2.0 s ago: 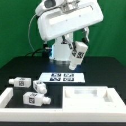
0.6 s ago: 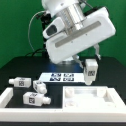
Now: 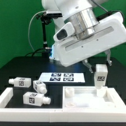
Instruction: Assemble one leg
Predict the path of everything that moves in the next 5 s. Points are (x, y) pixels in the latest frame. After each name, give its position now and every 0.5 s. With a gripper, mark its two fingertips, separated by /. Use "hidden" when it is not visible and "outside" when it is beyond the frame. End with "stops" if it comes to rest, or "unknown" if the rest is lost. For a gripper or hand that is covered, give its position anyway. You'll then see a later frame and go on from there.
white table leg with tags: (101, 76) (94, 75) (95, 70) (95, 71) (104, 80) (107, 87) (109, 88) (110, 91) (111, 92) (110, 92) (97, 92)
white square tabletop: (88, 99) (88, 99) (88, 99) (88, 99) (88, 99) (88, 99) (88, 99) (88, 99) (88, 99) (89, 98) (82, 98)
white table leg with tags: (36, 99) (36, 99) (36, 99) (36, 99) (36, 99) (36, 99) (36, 99) (36, 99) (36, 99) (36, 99) (31, 98)
gripper: (96, 71)/(107, 67) (89, 68)/(100, 64) (96, 59)/(107, 56) (92, 63)/(103, 60) (104, 66)/(115, 63) (104, 78)/(115, 75) (105, 80)/(116, 78) (106, 82)/(117, 80) (108, 84)/(118, 83) (108, 85)/(119, 83) (96, 89)/(116, 86)

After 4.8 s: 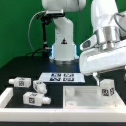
white table leg with tags: (108, 93) (82, 91) (82, 91) (82, 91) (79, 91) (82, 91) (90, 92) (98, 92) (104, 92) stops
white square tabletop: (89, 98) (72, 96) (71, 96) (71, 96) (70, 96) (70, 96) (75, 97) (80, 98) (84, 98) stops
white table leg with tags: (36, 99) (23, 97) stops
gripper: (104, 86)/(124, 83) (92, 85)/(111, 84) (90, 85)/(109, 85) (77, 83)/(98, 83) (65, 88)/(86, 85) (73, 89)/(94, 87) (82, 89)/(92, 89) (100, 89)/(107, 90) (101, 88)/(109, 91) (96, 88)/(117, 90) (96, 89)/(117, 88)

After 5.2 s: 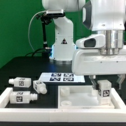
white table leg with tags: (104, 93) (108, 93) (109, 93) (109, 93) (109, 93) (109, 93) (109, 93) (109, 93) (110, 94) stops
white square tabletop: (84, 98) (86, 98) (88, 98) stops
gripper: (98, 89)/(115, 88) (102, 89)/(112, 90) (105, 89)/(112, 90) (102, 87)/(120, 89) (100, 87)/(123, 87) (99, 90)/(118, 88) (104, 89)/(114, 89) (106, 87)/(115, 90) (108, 87)/(112, 91) (102, 87)/(122, 90) (100, 90)/(122, 89)

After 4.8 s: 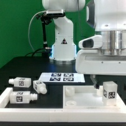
white table leg with tags: (110, 94) (110, 94) (109, 94) (110, 94) (110, 94) (110, 94) (110, 94) (109, 94) (104, 94) (103, 94) (101, 94)
white square tabletop: (89, 98) (89, 98) (89, 98) (89, 99) (89, 99) (89, 99) (89, 99) (88, 99) (85, 98) (84, 98) (82, 97)
gripper: (100, 88)/(123, 90) (102, 90)/(119, 90) (104, 89)/(114, 90) (105, 88)/(110, 91) (106, 88)/(109, 91) (97, 87)/(114, 91) (100, 88)/(122, 89) (94, 90)/(115, 87) (98, 89)/(108, 88) (98, 89)/(108, 89) (95, 86)/(103, 89)

